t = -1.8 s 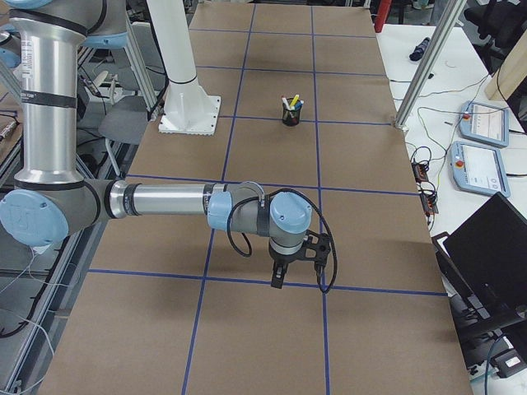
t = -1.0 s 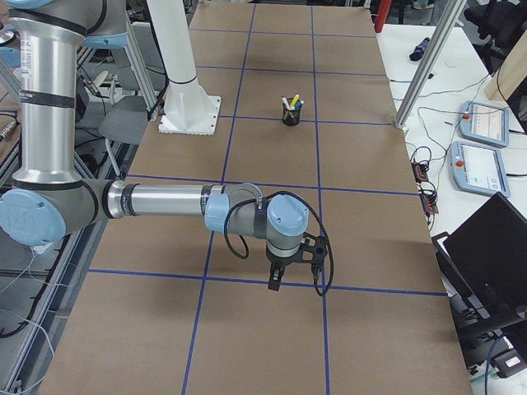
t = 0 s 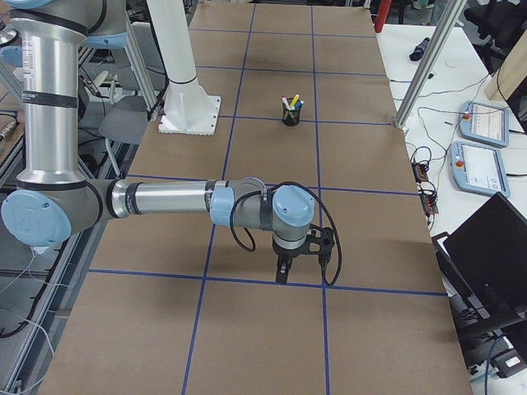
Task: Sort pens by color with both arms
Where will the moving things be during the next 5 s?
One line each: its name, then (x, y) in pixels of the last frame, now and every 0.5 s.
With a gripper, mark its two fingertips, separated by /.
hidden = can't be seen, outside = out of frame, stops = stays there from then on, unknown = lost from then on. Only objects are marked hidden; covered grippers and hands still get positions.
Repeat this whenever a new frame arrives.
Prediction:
robot's left gripper: outside outside outside outside outside outside outside/(318, 5) (322, 2)/(318, 10) stops
robot's right gripper: (288, 246)/(283, 276) (295, 241)/(291, 270) (297, 240)/(292, 269) (298, 238)/(295, 267) (315, 215)/(316, 243) (327, 194)/(331, 221) (327, 175)/(328, 199) (317, 144)/(313, 164) (311, 125)/(306, 143) (305, 117)/(300, 133) (311, 102)/(307, 117)

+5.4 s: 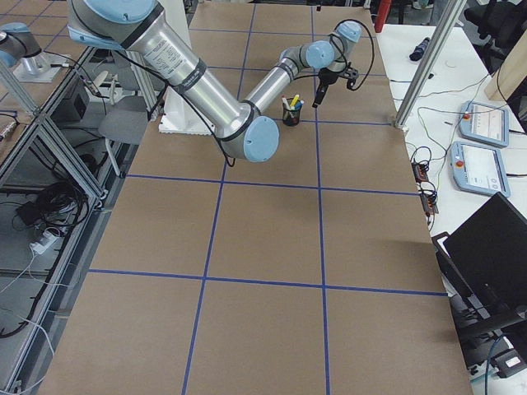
robot's right gripper: (319, 92)/(315, 106) (316, 86)/(312, 98) (312, 88)/(309, 100) (309, 93)/(307, 102) (305, 95)/(304, 104) (304, 98)/(303, 108) (301, 99)/(299, 107) stops

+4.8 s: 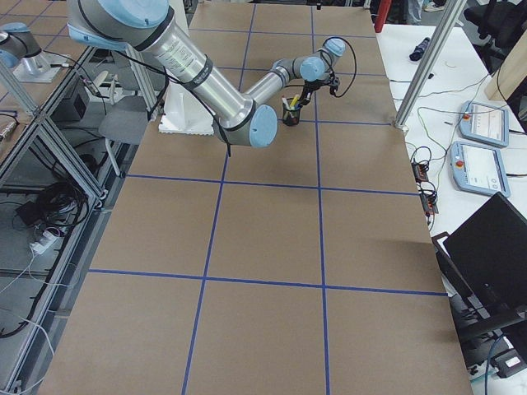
blue pen: (295, 112) (296, 109) (300, 95) (305, 80) (331, 87) (357, 94) (368, 102) (364, 111) (360, 120) (357, 125) (356, 128)
robot's left gripper: (323, 3)/(318, 10) (323, 3)/(318, 10) (323, 3)/(318, 10) (323, 3)/(318, 10) (323, 4)/(318, 10) (322, 8)/(318, 14) (322, 13)/(318, 20) (324, 17)/(320, 24) stops
robot's right gripper: (300, 101)/(299, 107) (300, 101)/(300, 104) (306, 86)/(305, 88) (314, 68)/(313, 71) (337, 70)/(337, 73) (362, 82)/(362, 85) (367, 102)/(367, 104) (360, 113)/(359, 116) (354, 117)/(354, 120) (349, 119)/(349, 122) (349, 122)/(349, 125)

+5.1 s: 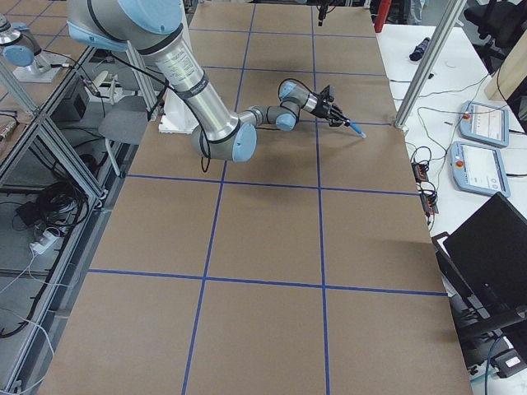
robot's left gripper: (323, 20)/(319, 27) (323, 20)/(320, 26) (330, 23)/(328, 30) (325, 41)/(323, 47) (311, 61)/(309, 67) (302, 78)/(299, 86) (294, 90)/(291, 98) (289, 94)/(286, 102) (286, 96)/(284, 103) (283, 98)/(281, 104) (282, 98)/(280, 102)
robot's right gripper: (349, 122)/(349, 125) (347, 106)/(348, 117) (355, 90)/(357, 106) (365, 91)/(364, 109) (362, 102)/(359, 119) (356, 111)/(353, 128) stops

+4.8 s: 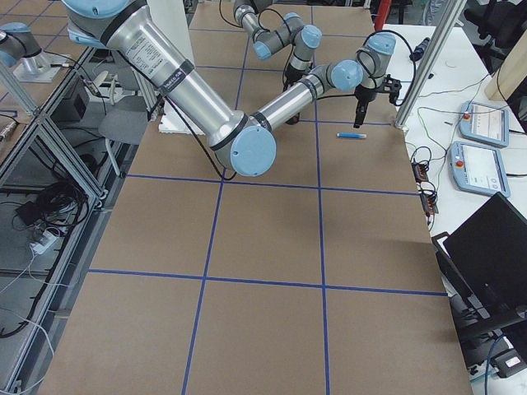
white marker with red cap: hidden hidden hidden (282, 90) hidden hidden hidden hidden (359, 110) (356, 114) (354, 118)
robot's left gripper: (282, 98)/(280, 103) (281, 98)/(280, 101) (278, 92)/(277, 94) (274, 75)/(274, 77) (288, 64)/(288, 66) (317, 74)/(317, 76) (339, 87)/(340, 89) (344, 103)/(345, 105) (344, 111)/(344, 113) (342, 115)/(342, 117) (339, 118)/(340, 120)

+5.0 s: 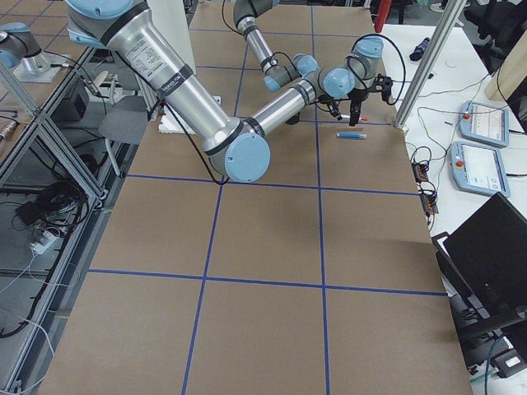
robot's left gripper: (339, 118)/(340, 120) (339, 115)/(340, 122) (348, 104)/(350, 114) (362, 84)/(365, 93) (364, 65)/(365, 74) (365, 54)/(365, 62) (367, 51)/(367, 59) stops
robot's right gripper: (352, 107)/(351, 125) (353, 107)/(352, 125) (351, 104)/(351, 122) (341, 95)/(339, 112) (328, 88)/(325, 104) (311, 86)/(308, 101) (292, 88)/(294, 103) (281, 93)/(285, 107) (281, 101)/(285, 110) stops

